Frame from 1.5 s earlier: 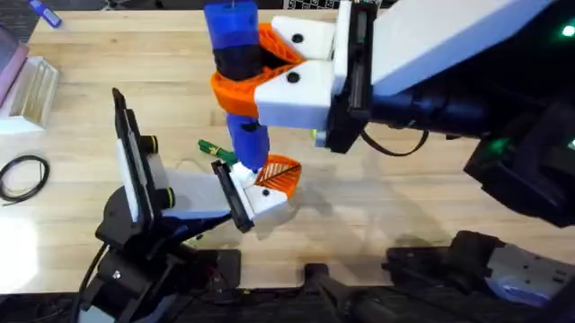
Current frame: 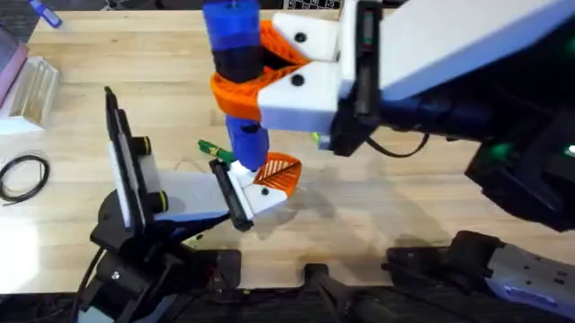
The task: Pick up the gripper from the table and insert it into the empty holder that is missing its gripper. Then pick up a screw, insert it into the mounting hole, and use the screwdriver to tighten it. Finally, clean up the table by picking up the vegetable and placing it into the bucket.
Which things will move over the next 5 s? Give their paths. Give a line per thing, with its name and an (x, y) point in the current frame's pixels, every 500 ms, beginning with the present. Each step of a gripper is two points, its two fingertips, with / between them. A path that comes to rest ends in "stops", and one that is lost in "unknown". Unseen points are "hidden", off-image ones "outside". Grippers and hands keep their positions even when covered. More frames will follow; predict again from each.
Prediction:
blue electric screwdriver: (239, 84) (269, 51) (407, 69) (407, 109) hidden hidden hidden hidden (411, 99) stops
left gripper: (300, 161)/(301, 165) (300, 163)/(301, 167) (300, 163)/(301, 167) (300, 163)/(301, 167) (293, 150)/(309, 180) (284, 139)/(308, 189) (268, 134)/(271, 179) (253, 129)/(234, 169) (243, 127)/(208, 165) (240, 129)/(199, 170) (234, 136)/(203, 169)
right gripper: (212, 79)/(226, 58) (241, 30)/(255, 12) (371, 43)/(386, 38) (384, 109)/(389, 93) (373, 116)/(389, 86) (364, 120)/(389, 79) (358, 112)/(386, 74) (353, 104)/(383, 70) (349, 98)/(382, 67) stops

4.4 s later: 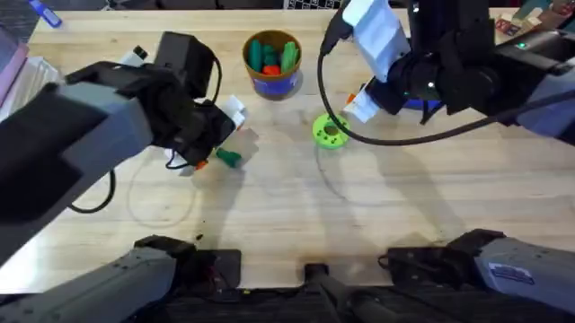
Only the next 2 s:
green toy asparagus bundle: (220, 153) (220, 153) (224, 128) (249, 53) (265, 50)
left gripper: (241, 127)/(199, 168) (234, 141)/(199, 178) (232, 118)/(215, 134) (255, 41)/(243, 52) (268, 42)/(257, 52)

